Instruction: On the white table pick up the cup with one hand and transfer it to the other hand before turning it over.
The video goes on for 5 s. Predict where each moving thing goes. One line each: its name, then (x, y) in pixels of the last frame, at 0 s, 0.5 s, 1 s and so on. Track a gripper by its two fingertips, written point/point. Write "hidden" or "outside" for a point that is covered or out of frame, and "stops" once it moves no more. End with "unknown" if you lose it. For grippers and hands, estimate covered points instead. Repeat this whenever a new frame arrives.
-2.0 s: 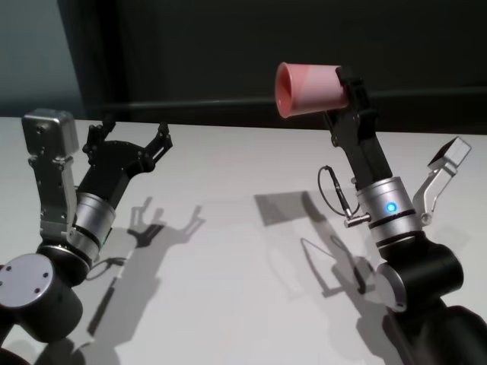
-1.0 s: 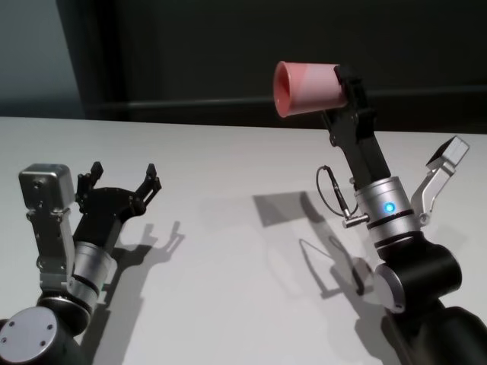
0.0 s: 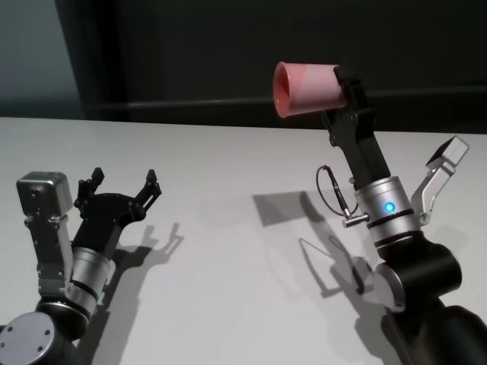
pink plastic cup: (308, 89) (310, 89) (305, 90) (290, 92) (271, 106) (260, 129) (254, 152) (252, 170) (250, 184) (244, 192) (239, 200)
robot's right gripper: (340, 68)/(324, 90) (340, 68)/(324, 90) (333, 66)/(320, 87) (314, 66)/(309, 84) (290, 79)/(296, 91) (266, 106)/(281, 108) (251, 131)/(270, 126) (242, 153)/(262, 143) (237, 167)/(257, 154) (230, 177)/(248, 162) (226, 185)/(243, 169)

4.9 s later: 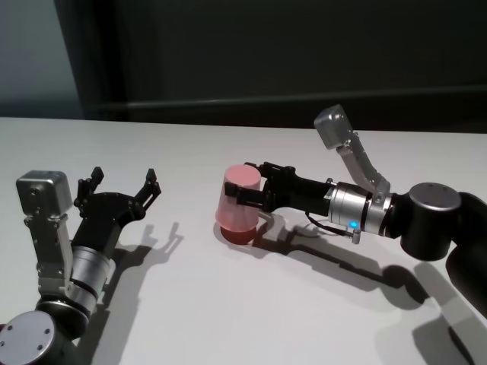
pink plastic cup: (239, 199) (237, 204) (238, 210) (239, 216) stops
robot's right gripper: (226, 184)/(244, 167) (224, 189)/(241, 173) (224, 195)/(242, 179) (223, 199)/(245, 179) (223, 188)/(247, 167) (225, 164)/(254, 144) (240, 143)/(272, 126) (267, 132)/(302, 120) (297, 132)/(335, 124) (313, 136)/(354, 131) (319, 149)/(361, 144)

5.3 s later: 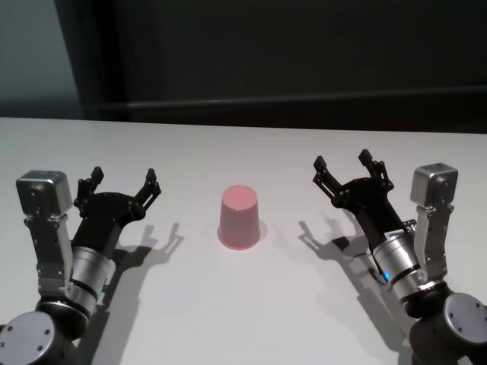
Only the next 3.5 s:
robot's right gripper: (321, 156)/(363, 151) (324, 163)/(367, 158) stops

